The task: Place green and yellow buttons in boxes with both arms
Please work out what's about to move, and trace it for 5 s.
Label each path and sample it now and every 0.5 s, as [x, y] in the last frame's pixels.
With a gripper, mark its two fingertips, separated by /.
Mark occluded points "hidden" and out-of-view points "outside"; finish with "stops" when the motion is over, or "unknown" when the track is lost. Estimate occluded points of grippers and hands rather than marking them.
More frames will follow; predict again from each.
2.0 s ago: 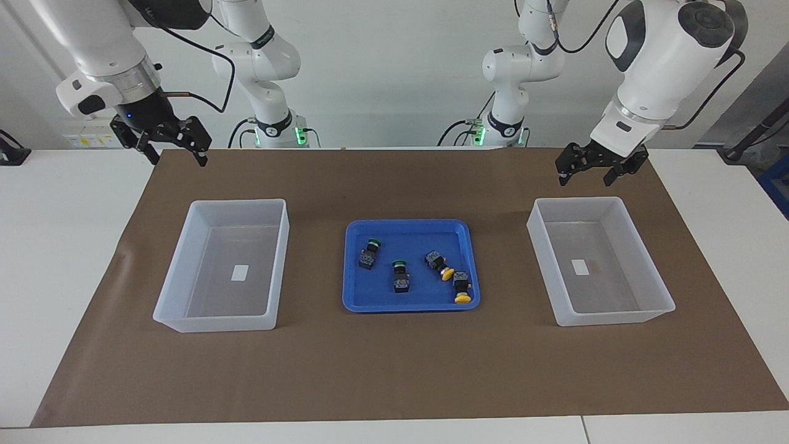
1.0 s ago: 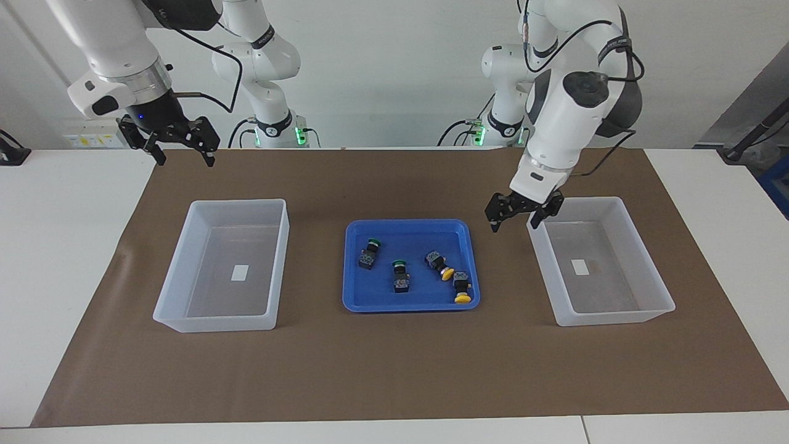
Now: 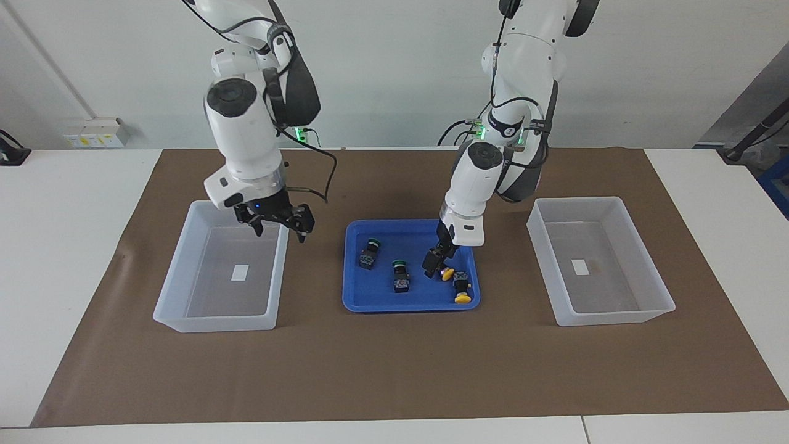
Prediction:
green button: [369, 254] [369, 254] [369, 254] [369, 254] [366, 253] [325, 240] [232, 255] [228, 266] [234, 269] stops
yellow button: [439, 265] [439, 266] [438, 268] [475, 272] [550, 268] [594, 266] [576, 268] [570, 275] stops
robot's left gripper: [430, 277]/[448, 259] [428, 278]/[441, 263] [428, 275]/[436, 266] [463, 278]/[469, 267] [541, 272]/[550, 262] [586, 266]/[598, 261] [567, 268]/[580, 266] [567, 267]/[592, 263] [554, 263]/[582, 257] [481, 268]/[511, 264] [446, 278]/[475, 279]
robot's right gripper: [262, 234]/[301, 240] [324, 248]/[354, 263] [358, 246]/[381, 265] [359, 250]/[376, 266] [361, 253]/[373, 263] [313, 236]/[329, 244] [222, 256]/[241, 255] [217, 271]/[236, 267] [211, 269]/[248, 260] [284, 251]/[322, 247] [321, 250]/[357, 247]

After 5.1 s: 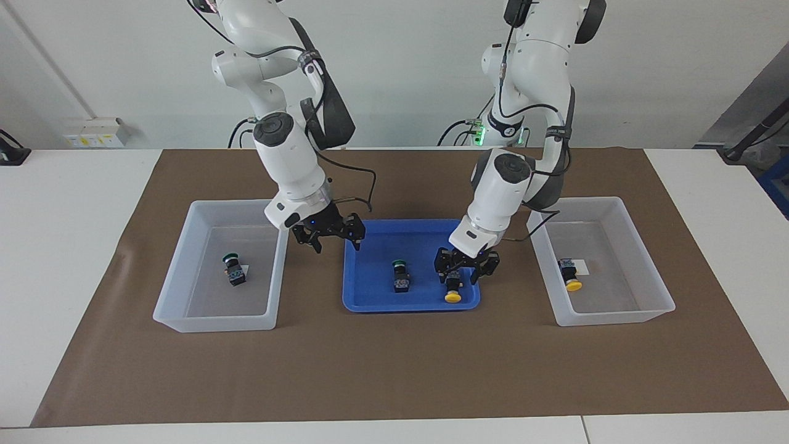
green button: [401, 276] [401, 276] [401, 276] [401, 276] [398, 276] [363, 270] [260, 255] [246, 253] stops
yellow button: [452, 286] [452, 286] [469, 286] [546, 276] [611, 270] [609, 273] [597, 279] stops
robot's left gripper: [444, 281]/[472, 283] [443, 283]/[463, 284] [456, 283]/[470, 284] [538, 269]/[553, 267] [603, 265]/[617, 263] [599, 269]/[613, 267] [592, 266]/[618, 263] [601, 236]/[636, 234] [566, 207]/[604, 205] [575, 154]/[615, 152] [561, 161]/[600, 159]
robot's right gripper: [321, 251]/[356, 248] [339, 259]/[374, 256] [364, 272]/[398, 268] [382, 284]/[413, 279] [396, 283]/[410, 281] [357, 275]/[374, 272] [252, 260]/[269, 253] [240, 258]/[255, 252] [234, 261]/[260, 250] [198, 250]/[238, 248] [166, 206]/[211, 209]

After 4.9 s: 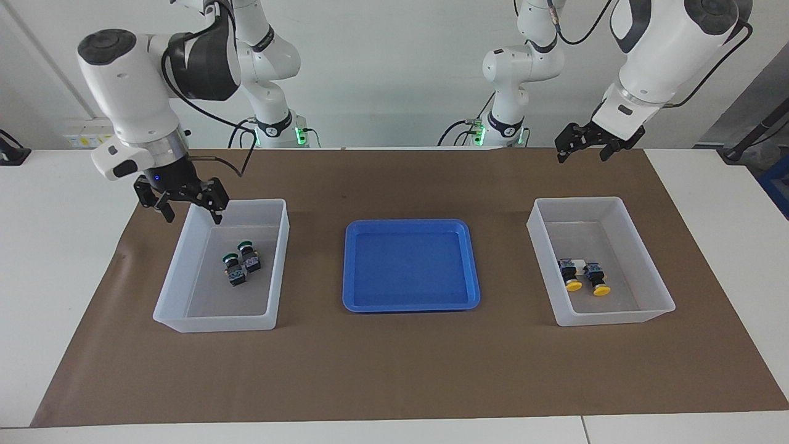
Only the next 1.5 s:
robot's left gripper: [563, 159]/[603, 157] [562, 159]/[601, 157] [564, 165]/[604, 163] [537, 163]/[578, 165]
robot's right gripper: [174, 221]/[218, 222] [155, 174]/[201, 178] [162, 164]/[209, 168] [159, 155]/[206, 158]

